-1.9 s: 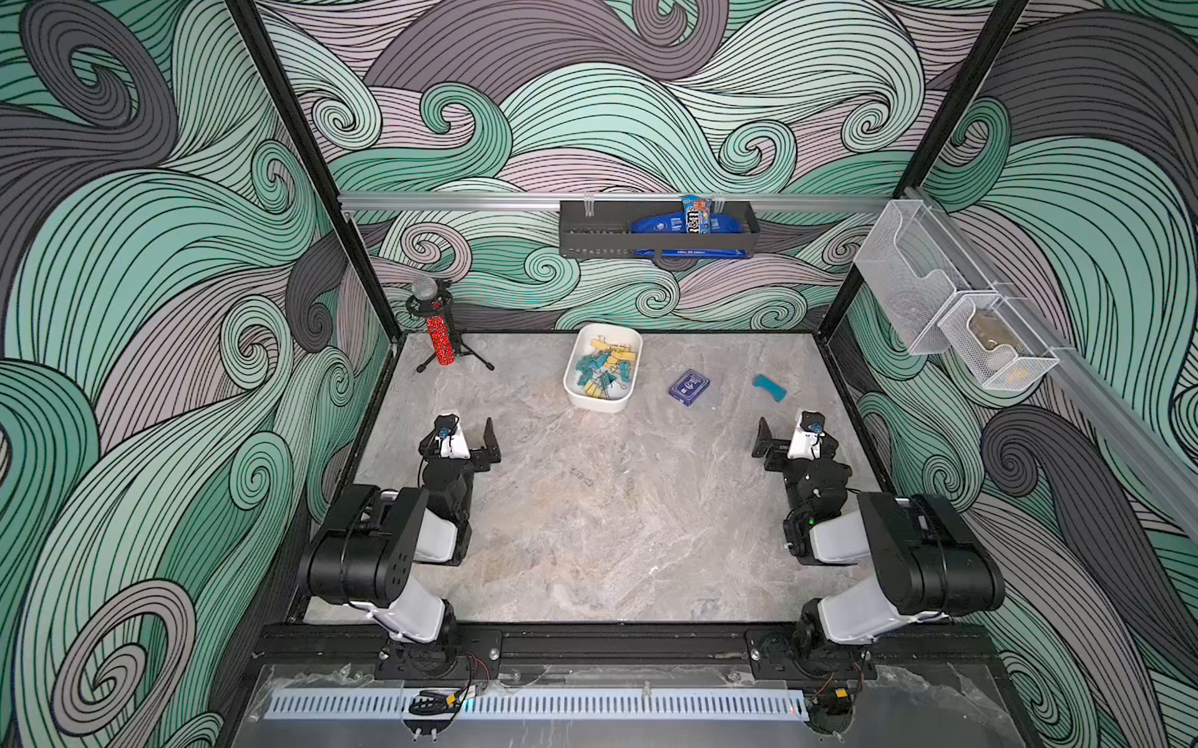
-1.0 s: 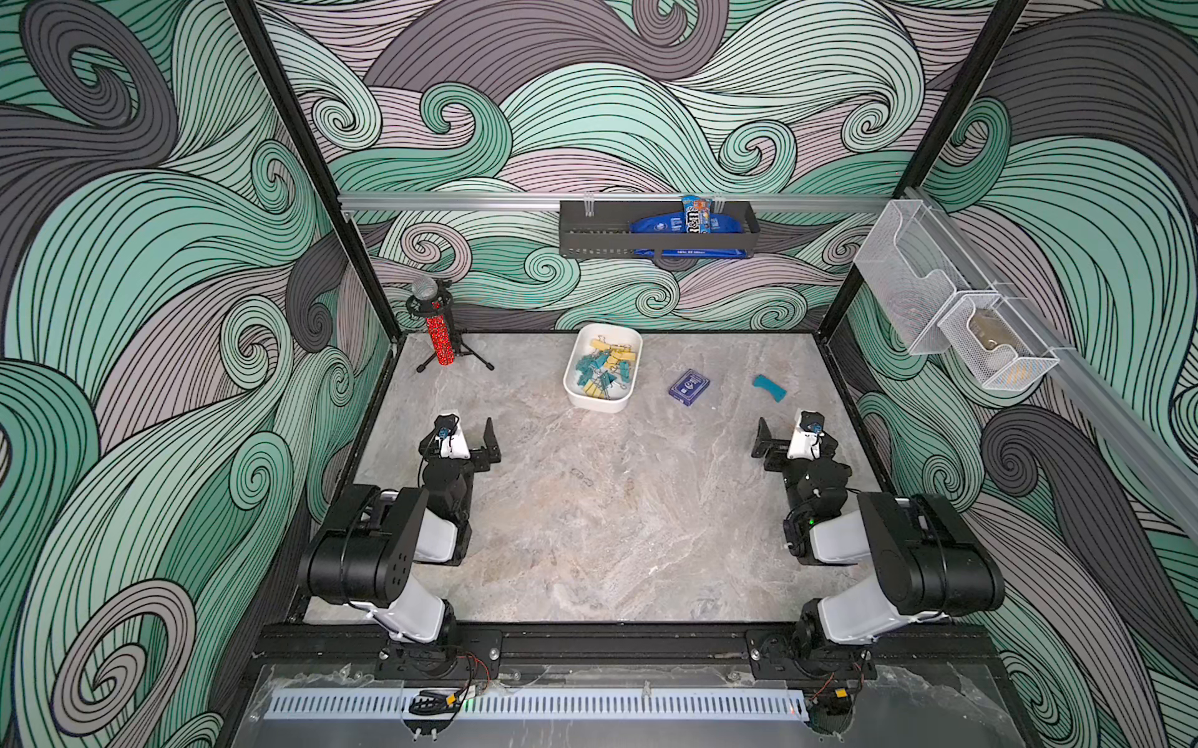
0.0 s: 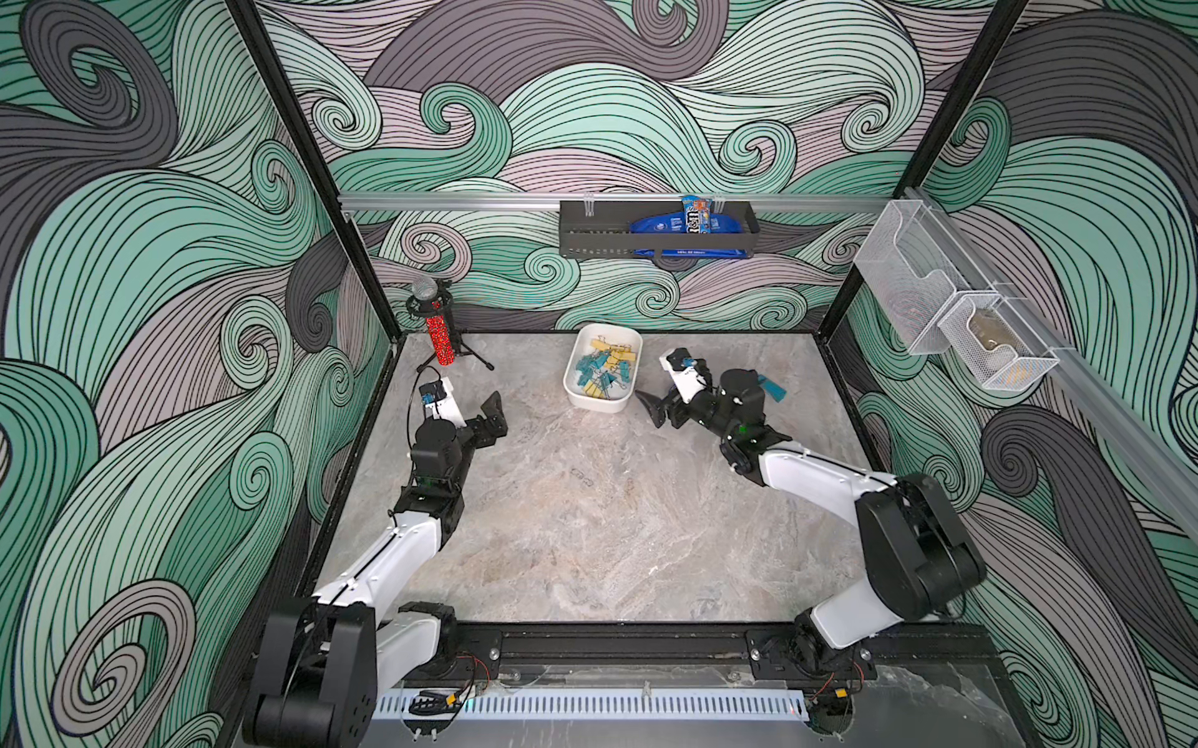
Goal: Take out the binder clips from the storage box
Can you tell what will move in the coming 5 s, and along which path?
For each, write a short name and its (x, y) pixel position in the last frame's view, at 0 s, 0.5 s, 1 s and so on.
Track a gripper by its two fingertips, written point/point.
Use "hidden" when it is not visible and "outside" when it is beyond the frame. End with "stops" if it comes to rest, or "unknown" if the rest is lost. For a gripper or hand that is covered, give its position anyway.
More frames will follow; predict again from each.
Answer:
white storage box: (603, 367) (603, 367) (603, 367) (607, 385) (593, 438) (588, 450) (584, 460) stops
yellow binder clip: (601, 344) (601, 344) (601, 344) (606, 363) (595, 414) (590, 423) (586, 432) stops
yellow binder clip: (622, 350) (622, 350) (622, 350) hidden hidden hidden (606, 439) hidden hidden hidden hidden
teal binder clip: (601, 361) (601, 361) (601, 361) (604, 378) (591, 431) (589, 441) (586, 451) stops
teal binder clip: (586, 365) (586, 365) (586, 365) (591, 381) (576, 435) (572, 446) (567, 456) stops
left gripper: (446, 385)/(496, 391) (479, 423)/(518, 426) (502, 443)/(526, 436) (502, 447)/(526, 440) (501, 450)/(523, 442) (513, 465)/(530, 457) (525, 479)/(538, 472) (543, 487)/(553, 477) (549, 494)/(558, 486) stops
right gripper: (635, 391)/(676, 370) (578, 413)/(606, 389) (575, 408)/(597, 395) (577, 444)/(596, 416) (563, 510)/(580, 474) (583, 481)/(601, 456) (600, 454)/(621, 439) (591, 443)/(610, 430) (584, 436)/(599, 426) stops

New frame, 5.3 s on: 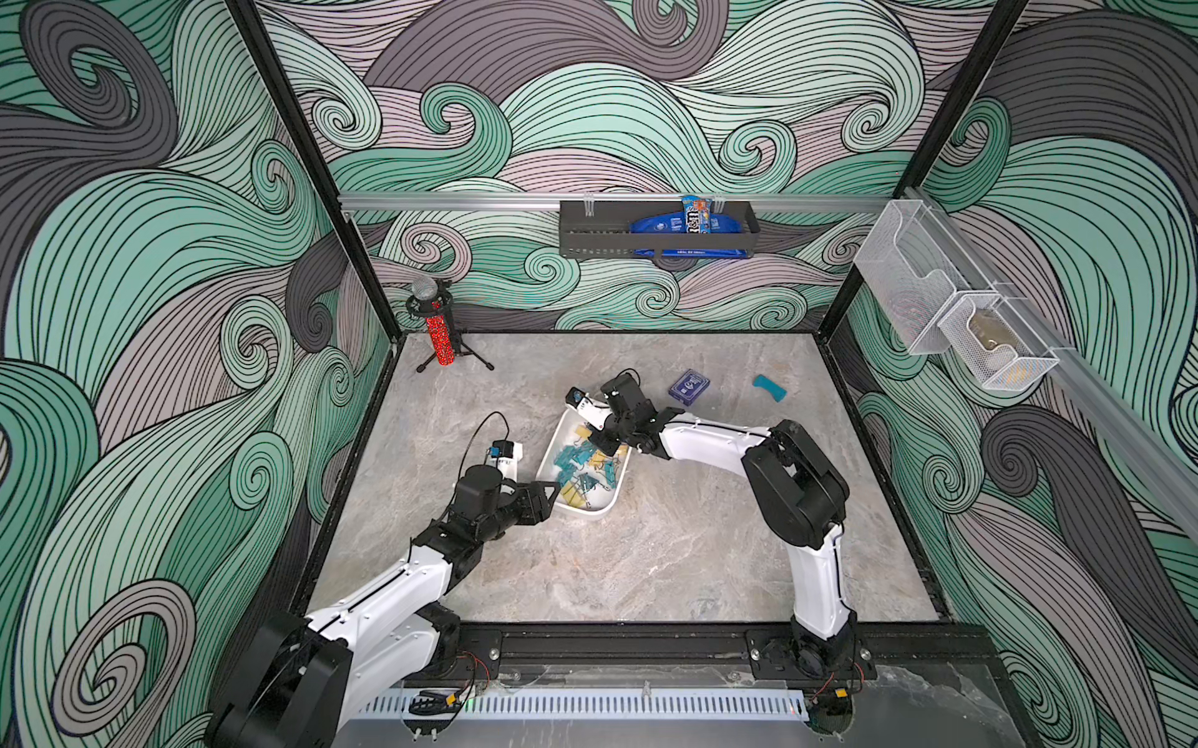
yellow binder clip: (584, 432) (610, 427) (642, 433) (663, 449) (657, 451) (655, 452) (657, 456) hidden hidden hidden hidden
right gripper: (586, 438)/(593, 430) (614, 436)/(621, 428) (647, 445)/(654, 436) (666, 460)/(674, 452) (657, 462)/(665, 453) (650, 462)/(662, 451) (646, 468)/(663, 454) (642, 473)/(660, 457) (630, 454)/(648, 440) (614, 451)/(629, 436) (606, 458)/(617, 442)

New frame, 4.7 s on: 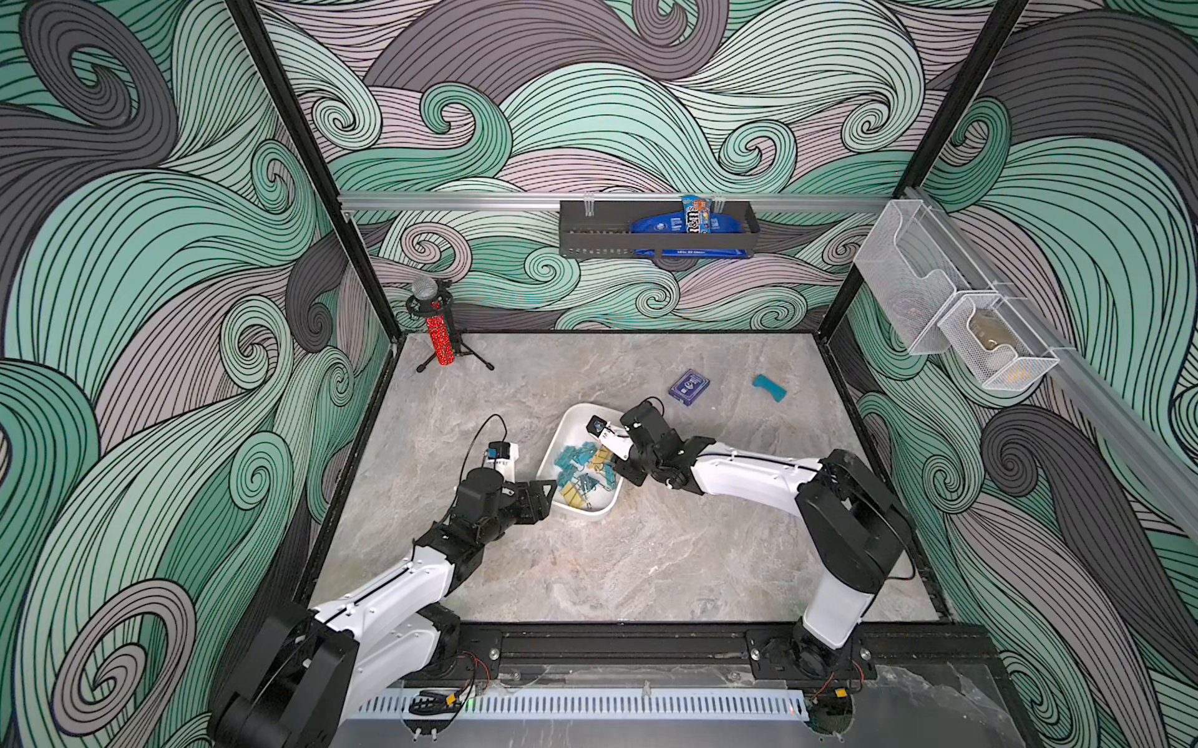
right gripper: (608, 458)/(622, 441) (605, 458)/(614, 443) (605, 458)/(612, 445) (605, 458)/(610, 447) (606, 451)/(612, 441) (610, 459)/(616, 449) (614, 468)/(619, 457) (622, 473)/(628, 463) (637, 473)/(643, 464) (651, 473)/(659, 466) (644, 489)/(653, 482)

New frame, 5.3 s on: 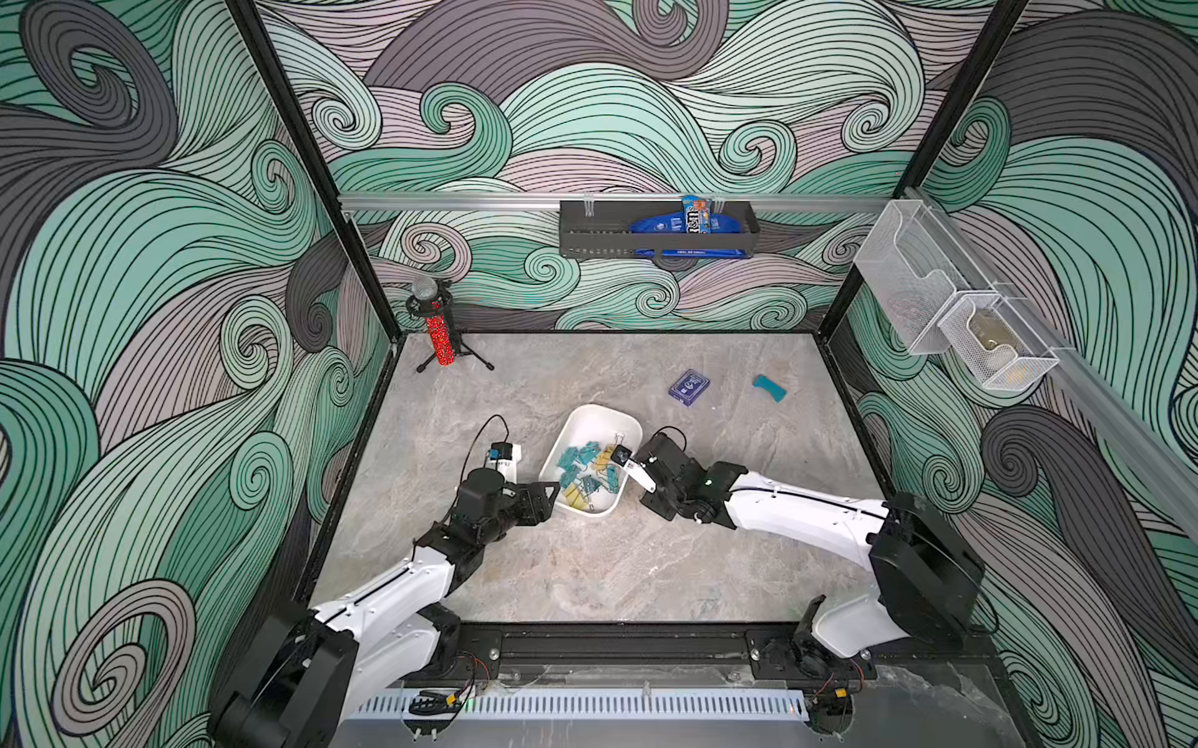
right gripper: (640, 499)/(650, 492) (637, 506)/(652, 494) (629, 505)/(647, 490) (615, 492)/(630, 476) (600, 479)/(613, 463) (590, 470)/(602, 454) stops

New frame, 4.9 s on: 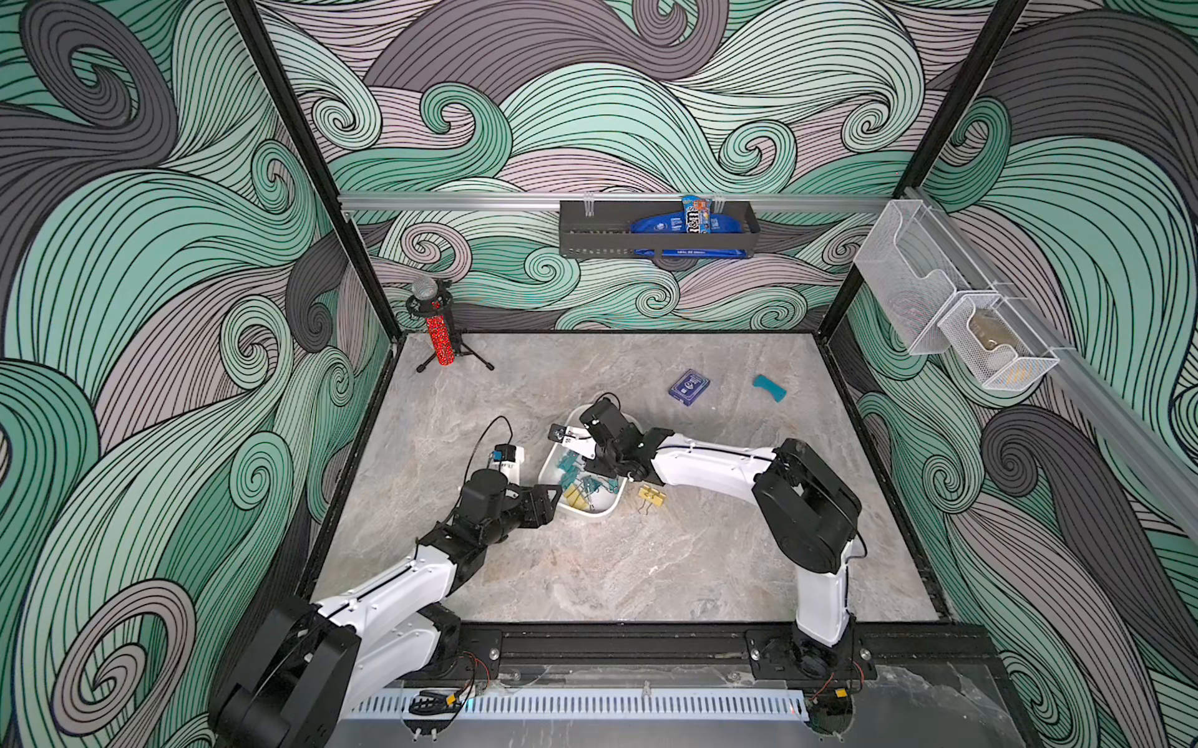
right gripper: (584, 466)/(595, 451) (580, 466)/(590, 453) (588, 462)/(594, 452) (619, 458)/(626, 450) (649, 462)/(657, 454) (670, 471)/(678, 464) (670, 479)/(683, 468) (670, 487)/(688, 472) (656, 480)/(673, 465) (637, 469)/(653, 455) (615, 463)/(629, 449)

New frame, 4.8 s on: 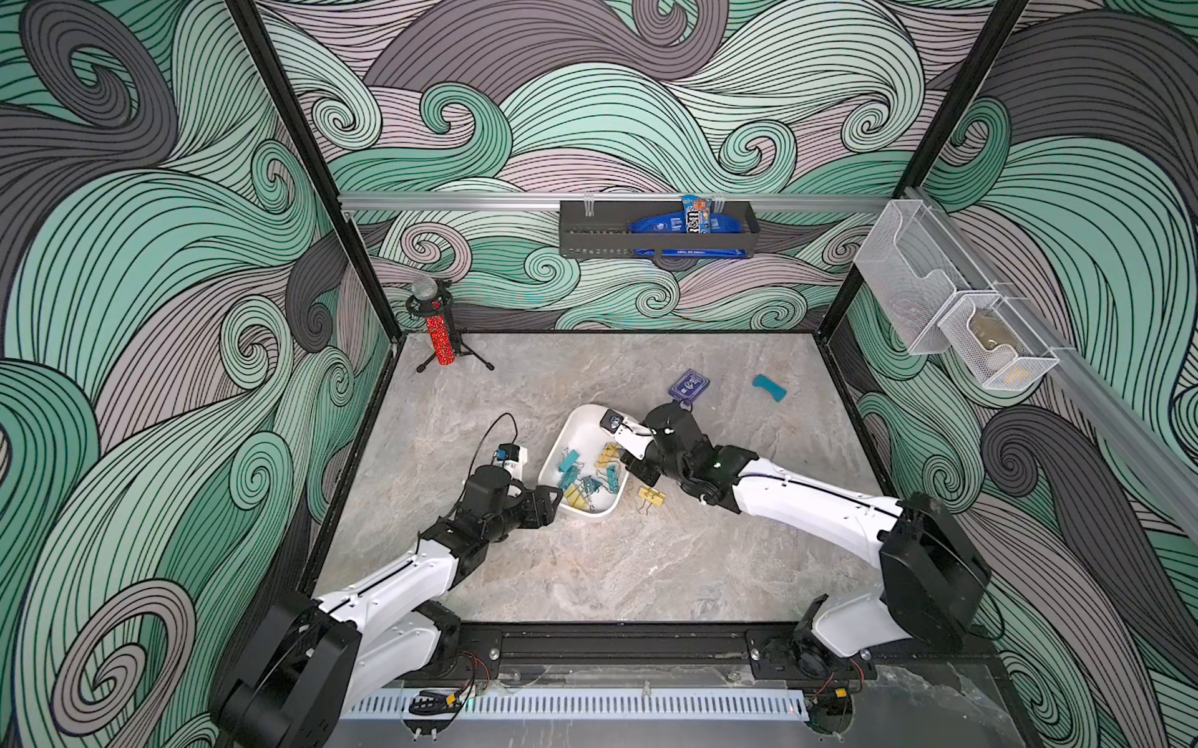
right gripper: (625, 462)/(640, 449) (596, 466)/(606, 450) (581, 467)/(588, 451) (574, 467)/(579, 451) (573, 469)/(577, 452) (571, 468)/(575, 456) (575, 466)/(577, 457) (585, 460)/(587, 451) (614, 460)/(618, 450) (660, 452)/(666, 443) (674, 445)/(681, 438)

